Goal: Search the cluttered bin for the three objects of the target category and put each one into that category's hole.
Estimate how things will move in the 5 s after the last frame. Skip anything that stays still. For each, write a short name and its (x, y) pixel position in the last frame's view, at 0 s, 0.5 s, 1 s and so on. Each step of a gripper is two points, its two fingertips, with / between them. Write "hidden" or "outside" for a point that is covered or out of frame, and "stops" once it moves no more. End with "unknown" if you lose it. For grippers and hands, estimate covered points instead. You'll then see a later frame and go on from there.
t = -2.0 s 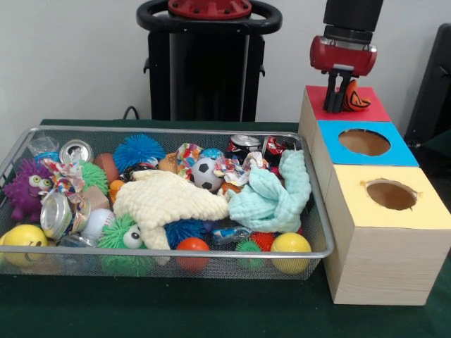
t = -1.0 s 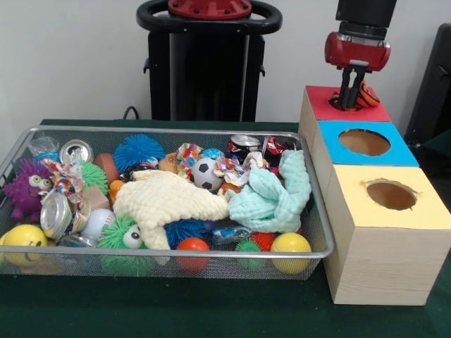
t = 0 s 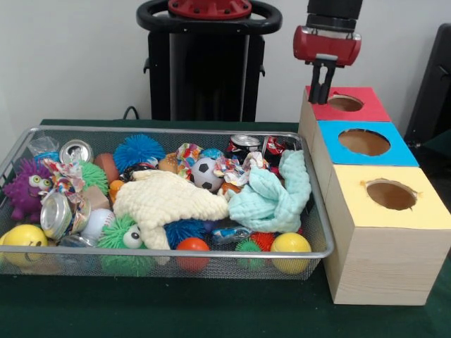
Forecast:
gripper: (312, 100)/(312, 100) (305, 78)/(305, 78) (303, 55)/(296, 54) (307, 55)/(281, 53) (291, 64)/(265, 62) (276, 77)/(250, 75) (276, 83)/(250, 81) (272, 85)/(246, 83) (243, 82)/(217, 80) (230, 79)/(206, 78) (229, 80)/(205, 79)

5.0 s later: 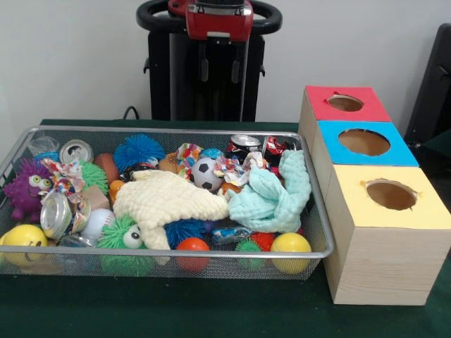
gripper: (229, 80)/(206, 79) (229, 80)/(205, 80) (223, 81)/(198, 80) (215, 82)/(190, 81) (193, 80)/(168, 80) (179, 83)/(155, 83) (165, 86)/(141, 87) (155, 88)/(132, 90) (150, 90)/(127, 92) (146, 93)/(123, 96) (139, 98)/(116, 101)

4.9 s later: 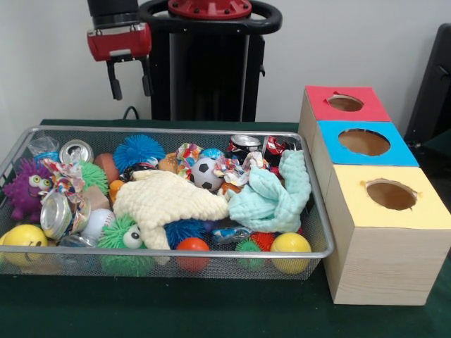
gripper: (143, 95)/(121, 98) (134, 100)/(112, 104) (135, 106)/(112, 110) (136, 115)/(113, 120) (144, 124)/(122, 129) (142, 133)/(120, 138) (126, 135)/(105, 140) (115, 137)/(94, 142) (123, 144)/(102, 150) (129, 152)/(108, 158) (125, 152)/(104, 158)

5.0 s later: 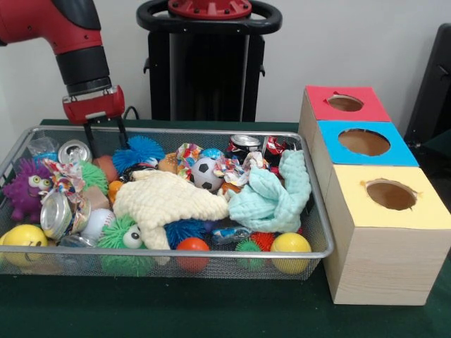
gripper: (123, 152)/(101, 157) (122, 152)/(101, 158) (122, 153)/(101, 159) (122, 154)/(100, 160) (122, 154)/(100, 161) (121, 155)/(100, 161) (114, 162)/(93, 168) (93, 167)/(93, 167) (89, 166)/(89, 166) (91, 163)/(80, 165) (94, 160)/(71, 165)

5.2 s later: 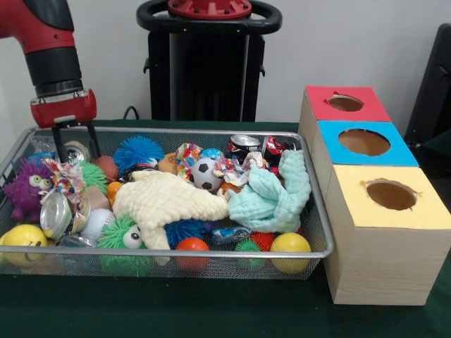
gripper: (93, 160)/(70, 164) (101, 162)/(79, 167) (119, 163)/(96, 169) (123, 164)/(101, 170) (115, 168)/(115, 168) (118, 169)/(118, 169) (118, 138)/(115, 138) (131, 127)/(108, 133) (133, 128)/(110, 133) (164, 136)/(143, 143) (209, 139)/(189, 145)

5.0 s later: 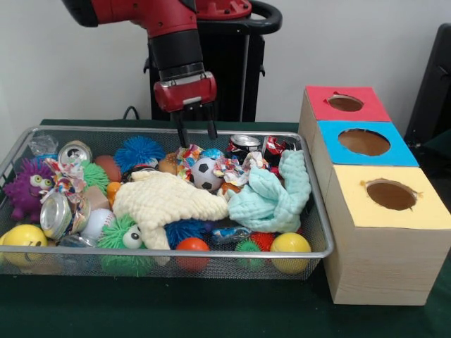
gripper: (209, 139)/(189, 145) (202, 138)/(182, 142) (190, 138)/(168, 140) (196, 133)/(172, 135) (190, 118)/(164, 118) (197, 113)/(170, 113) (221, 118)/(195, 119) (244, 127)/(219, 128) (246, 136)/(222, 137) (238, 144)/(215, 145) (239, 149)/(216, 150)

